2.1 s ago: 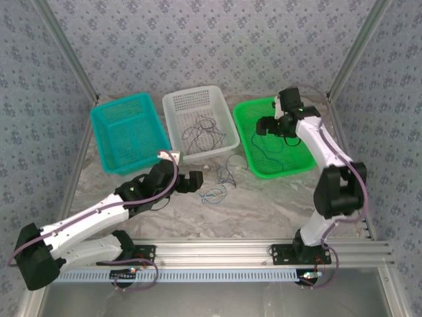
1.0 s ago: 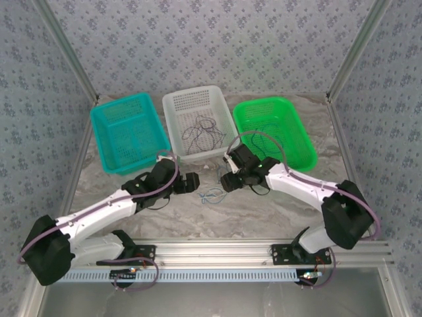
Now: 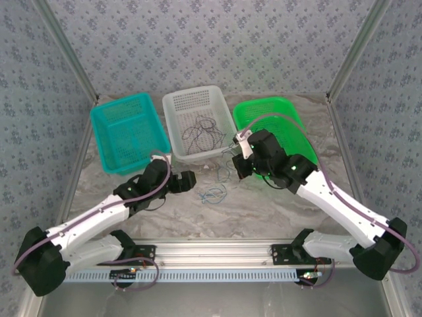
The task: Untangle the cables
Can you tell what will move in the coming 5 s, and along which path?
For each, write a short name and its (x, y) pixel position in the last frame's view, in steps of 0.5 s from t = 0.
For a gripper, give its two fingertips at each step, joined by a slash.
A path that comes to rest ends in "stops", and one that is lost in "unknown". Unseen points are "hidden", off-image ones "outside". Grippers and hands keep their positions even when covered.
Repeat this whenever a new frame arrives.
dark purple cable: (228, 160) (226, 166) (225, 172) (223, 177) (222, 177) (222, 174) (222, 169) (224, 165) (230, 162) (234, 155) (234, 155)
robot's left gripper: (173, 179)/(193, 176) (190, 164)/(207, 166) (206, 157)/(216, 161) (210, 158)/(212, 158) (207, 157)/(208, 158) (213, 138)/(214, 138) (217, 139)/(218, 140) (202, 123)/(204, 123) (201, 130)/(203, 133) (203, 133)/(213, 144) (218, 145)/(226, 150)
robot's right gripper: (235, 159)/(235, 159) (229, 162)/(230, 162) (222, 167)/(223, 166) (227, 171)/(229, 170) (229, 173)/(236, 169) (221, 180)/(237, 172) (222, 174)/(226, 173) (227, 169)/(228, 168) (245, 151)/(246, 151) (242, 146)/(243, 145) (245, 143)/(245, 142)

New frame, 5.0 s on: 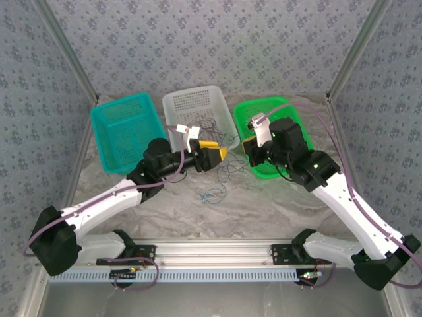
dark purple cable: (234, 155) (237, 150) (235, 146) (233, 142) (234, 140) (235, 139) (236, 141) (229, 144) (214, 134) (207, 117) (205, 110)
robot's left gripper: (218, 145)/(226, 150) (213, 146)/(217, 140) (225, 148)/(223, 136) (227, 146)/(222, 134) (237, 146)/(233, 136) (238, 140)/(235, 133) (236, 133)/(236, 133) (202, 120)/(202, 120) (186, 110)/(186, 110) (177, 94)/(192, 97) (156, 114)/(178, 116)
robot's right gripper: (245, 143)/(245, 142) (248, 136)/(248, 136) (247, 129)/(248, 128) (249, 124)/(249, 124) (246, 125)/(246, 124) (248, 126)/(249, 125) (250, 130)/(251, 130) (247, 137)/(248, 137) (230, 131)/(231, 131) (223, 112)/(224, 112) (214, 96)/(215, 96)

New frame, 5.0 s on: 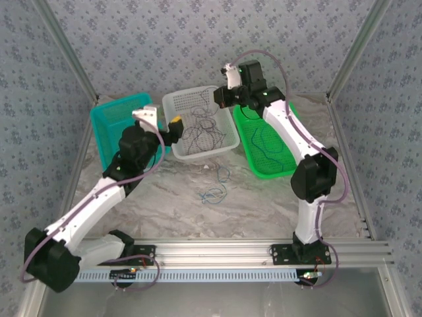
dark purple cable: (205, 110) (206, 126) (206, 133) stops
white cable: (212, 193) (212, 193) (212, 193) (212, 193) (212, 193) (212, 193) (212, 193) (213, 190) (214, 185) (215, 181) (214, 170)
robot's left gripper: (156, 114)/(178, 117) (152, 145)/(172, 145) (172, 168)/(190, 169) (203, 176)/(216, 180) (216, 178)/(226, 182) (218, 179)/(227, 181) (222, 181)/(224, 181) (221, 169)/(221, 169) (220, 157)/(220, 157) (219, 153)/(219, 153) (213, 142)/(213, 142)
robot's right gripper: (214, 96)/(215, 96) (205, 115)/(221, 114) (213, 131)/(230, 126) (240, 163)/(254, 160) (252, 168)/(267, 166) (255, 167)/(271, 166) (256, 167)/(272, 166) (253, 171)/(270, 169) (229, 179)/(248, 168) (211, 171)/(231, 159) (206, 164)/(217, 158)

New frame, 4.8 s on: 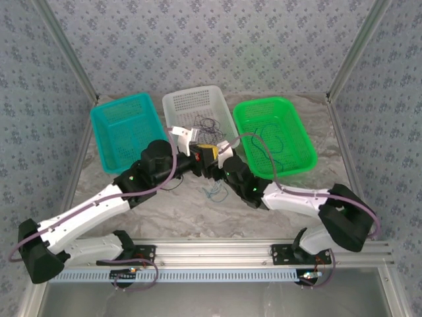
blue cable: (217, 186) (220, 184) (223, 183) (226, 183) stops
white cable: (216, 177) (210, 159) (200, 140) (176, 119) (157, 113) (156, 123) (141, 138) (132, 147) stops
robot's left gripper: (217, 149)/(217, 149) (203, 127)/(203, 127) (177, 102)/(177, 102) (142, 74)/(142, 74) (128, 59)/(128, 59) (106, 78)/(106, 78) (112, 97)/(112, 97) (118, 117)/(123, 114) (128, 126)/(150, 118) (182, 164)/(197, 166) (209, 188)/(220, 189)
robot's right gripper: (204, 159)/(221, 151) (212, 175)/(221, 171) (224, 189)/(234, 185) (228, 192)/(240, 188) (230, 192)/(243, 188) (231, 189)/(244, 185) (232, 190)/(246, 186) (234, 189)/(247, 185) (237, 189)/(250, 186) (241, 183)/(255, 181) (253, 176)/(267, 175)

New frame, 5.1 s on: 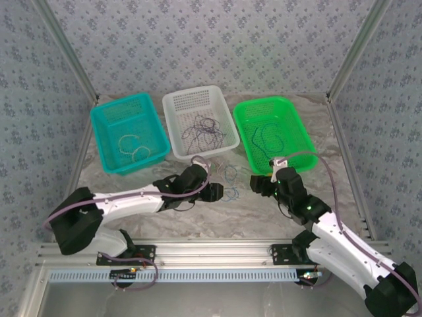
blue cable: (227, 184) (227, 184) (228, 181) (228, 175) (228, 170) (228, 170) (228, 170) (228, 167) (229, 158) (230, 148) (230, 133)
robot's left gripper: (211, 189)/(222, 190) (218, 193)/(222, 193) (221, 184)/(221, 184) (219, 173)/(219, 173) (218, 167)/(218, 167) (219, 166)/(219, 166) (219, 167)/(219, 167) (218, 166)/(218, 166) (215, 168)/(215, 168) (200, 172)/(216, 173) (205, 174)/(223, 180)
robot's right gripper: (253, 176)/(267, 176) (258, 176)/(272, 176) (256, 179)/(271, 178) (237, 188)/(253, 182) (236, 183)/(254, 178) (235, 171)/(252, 170) (229, 164)/(243, 164) (225, 161)/(234, 163) (232, 153)/(232, 153) (246, 121)/(246, 121) (250, 94)/(251, 94)

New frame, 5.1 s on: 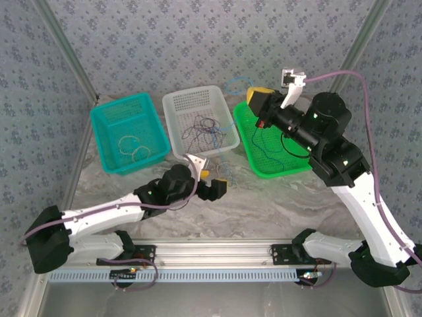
blue cable: (230, 129) (244, 103) (280, 106) (276, 123) (272, 141) stops
robot's left gripper: (209, 173)/(227, 182) (218, 165)/(236, 174) (199, 170)/(217, 179) (188, 173)/(208, 181) (179, 176)/(200, 180) (162, 176)/(183, 174) (160, 180)/(180, 177) (160, 181)/(180, 177) (158, 180)/(179, 177) (186, 176)/(204, 180) (203, 178)/(216, 185)
robot's right gripper: (249, 91)/(250, 91) (265, 71)/(266, 70) (297, 72)/(298, 72) (288, 101)/(293, 101) (254, 130)/(273, 126) (226, 185)/(239, 178) (227, 185)/(240, 180) (235, 182)/(236, 182) (238, 165)/(238, 165) (233, 168)/(233, 168) (232, 166)/(232, 166)

